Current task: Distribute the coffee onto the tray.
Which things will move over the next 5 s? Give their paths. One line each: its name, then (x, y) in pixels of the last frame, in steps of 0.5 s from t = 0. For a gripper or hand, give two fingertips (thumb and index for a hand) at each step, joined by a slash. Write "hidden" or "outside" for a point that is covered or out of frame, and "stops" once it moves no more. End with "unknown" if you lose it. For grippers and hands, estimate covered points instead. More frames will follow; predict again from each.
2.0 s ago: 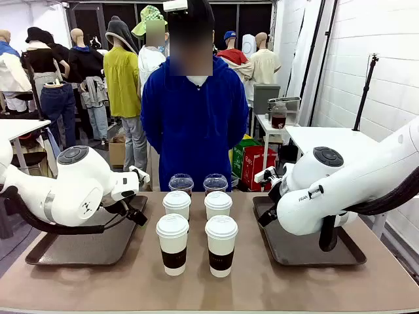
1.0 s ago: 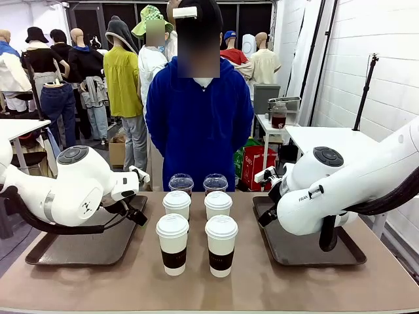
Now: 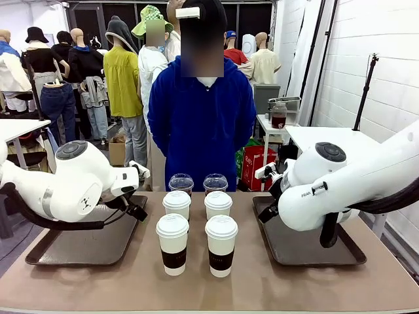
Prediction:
hand on the left: outside outside outside outside outside outside (163, 186)/(159, 192) (172, 193)/(160, 201) (180, 200)/(161, 210) (188, 213)/(163, 226) (180, 211)/(155, 224)
robot's left gripper: (147, 222)/(129, 210) (142, 203)/(124, 189) (138, 199)/(119, 185) (139, 195)/(122, 181) (134, 187)/(123, 172) (134, 182)/(123, 169) stops
robot's right gripper: (280, 209)/(261, 221) (283, 191)/(265, 203) (286, 185)/(269, 198) (290, 179)/(276, 193) (294, 176)/(287, 191) (289, 171)/(285, 186) stops

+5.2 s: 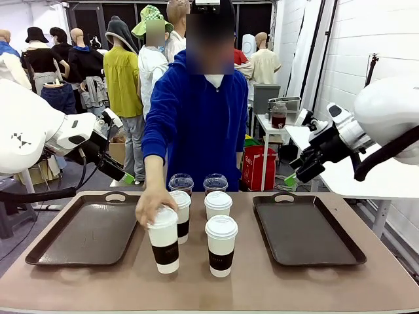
white paper coffee cup with dark sleeve: (164, 239) (139, 208) (101, 196) (74, 204) (66, 213) stops
hand on the left: (177, 210)/(152, 223) (151, 182)/(128, 190) (114, 175)/(90, 177) (86, 188)/(59, 184) (78, 197)/(49, 193) (63, 190)/(42, 187) (86, 184)/(70, 183) (120, 177)/(106, 179) (153, 171)/(142, 176) (150, 167)/(139, 172) (147, 163)/(136, 167)
hand on the right: (236, 181)/(236, 188) (237, 181)/(237, 189) (237, 181)/(238, 190) (238, 181)/(239, 189) (240, 181)/(241, 189) (243, 181)/(243, 190) (245, 182)/(246, 190) (248, 182)/(248, 190) (250, 183)/(251, 190) (247, 182)/(248, 190) (244, 182)/(245, 189)
robot's right gripper: (291, 167)/(286, 182) (283, 160)/(283, 174) (271, 165)/(273, 178) (267, 174)/(271, 187) (268, 174)/(272, 187) (264, 175)/(269, 187) (254, 179)/(258, 190) (247, 181)/(250, 191) (247, 182)/(249, 192) (246, 182)/(249, 192) (237, 190)/(241, 200)

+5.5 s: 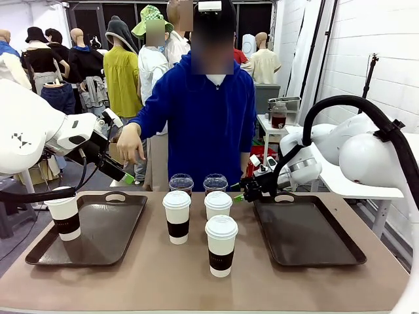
white paper coffee cup with dark sleeve: (221, 245) (221, 245) (221, 245) (220, 238) (219, 231) (186, 204) (152, 178) (117, 162) (82, 188) (76, 196) (75, 199)
clear plastic iced coffee cup: (215, 196) (215, 196) (215, 196) (215, 196) (215, 196) (215, 195) (215, 195) (219, 190) (239, 173) (261, 176) (273, 184)
hand on the left: (143, 158)/(134, 163) (188, 186)/(178, 196) (233, 215)/(223, 230) (231, 207)/(222, 221) (230, 199)/(221, 212) (197, 177)/(183, 187) (164, 156)/(146, 162) (130, 144)/(106, 147) (93, 169)/(68, 169) (88, 178)/(61, 178) (99, 179)/(73, 180)
robot's right gripper: (231, 190)/(233, 200) (226, 194)/(229, 203) (223, 195)/(227, 204) (221, 195)/(224, 205) (215, 195)/(219, 205) (211, 195)/(215, 204) (210, 197)/(213, 203) (213, 195)/(215, 201) (233, 174)/(236, 179) (260, 178)/(263, 185) (269, 185)/(271, 192)

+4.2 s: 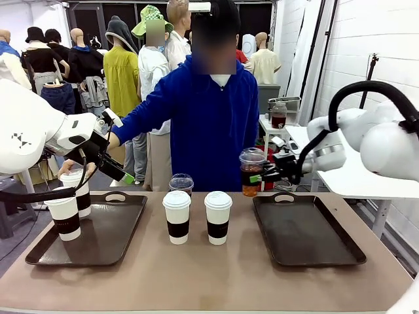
white paper coffee cup with dark sleeve: (218, 217) (218, 217) (218, 217) (218, 217) (218, 217) (218, 217) (218, 217) (218, 217) (218, 217) (222, 205) (223, 169)
clear plastic iced coffee cup: (251, 171) (267, 179) (274, 185) (275, 193) (276, 200) (278, 204) (280, 208) stops
hand on the left: (88, 175)/(62, 175) (88, 180)/(60, 180) (121, 174)/(102, 176) (160, 174)/(153, 179) (171, 185)/(165, 191) (173, 184)/(167, 191) (174, 183)/(169, 190) (199, 159)/(196, 165) (218, 183)/(216, 193) (229, 184)/(222, 194) (228, 148)/(219, 158)
robot's right gripper: (244, 174)/(248, 179) (266, 182)/(269, 189) (269, 187)/(271, 194) (269, 194)/(271, 202) (271, 202)/(274, 210) (274, 209)/(277, 217) (275, 210)/(278, 219) (277, 211)/(282, 223) (286, 212)/(290, 224) (301, 215)/(304, 227) (302, 215)/(305, 226)

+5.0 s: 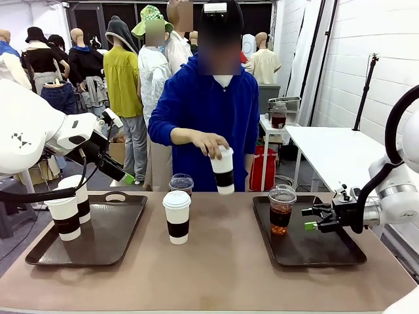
white paper coffee cup with dark sleeve: (223, 169) (194, 164) (129, 166) (94, 178) (86, 187) stops
hand on the left: (228, 148)/(219, 158) (197, 148)/(189, 157) (141, 147)/(120, 151) (108, 158)/(86, 158) (96, 167)/(72, 169) (178, 178)/(172, 186) (167, 188)/(162, 194) (173, 187)/(168, 194) (170, 185)/(166, 193) (158, 174)/(152, 181) (158, 163)/(151, 169)
robot's right gripper: (302, 215)/(305, 226) (302, 215)/(305, 226) (302, 207)/(305, 219) (303, 192)/(306, 204) (292, 182)/(296, 192) (281, 180)/(285, 190) (266, 182)/(271, 191) (252, 183)/(257, 191) (252, 183)/(257, 191) (249, 183)/(254, 191) (231, 182)/(236, 190)

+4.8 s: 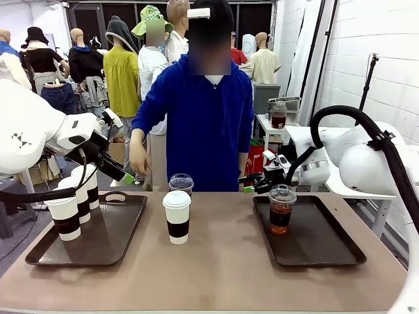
white paper coffee cup with dark sleeve: (177, 217) (177, 217) (177, 217) (177, 217) (178, 217) (179, 217) (173, 190) (163, 144) (166, 139) (145, 149) (126, 169)
hand on the left: (150, 168)/(143, 174) (169, 156)/(162, 161) (171, 156)/(165, 161) (168, 160)/(163, 164) (167, 164)/(162, 167) (168, 166)/(164, 170) (163, 148)/(158, 155) (153, 116)/(148, 129) (162, 122)/(158, 136) (149, 133)/(136, 141) (136, 152)/(115, 150)
hand on the right: (239, 181)/(240, 188) (238, 178)/(239, 186) (214, 180)/(217, 191) (185, 183)/(190, 197) (168, 186)/(174, 202) (170, 189)/(174, 207) (165, 165)/(169, 181) (154, 124)/(161, 135) (161, 116)/(160, 127) (195, 150)/(196, 162) (227, 174)/(230, 184)
robot's right gripper: (238, 182)/(243, 190) (222, 183)/(228, 192) (211, 185)/(216, 194) (212, 185)/(217, 194) (212, 185)/(218, 194) (222, 183)/(227, 191) (235, 182)/(240, 190) stops

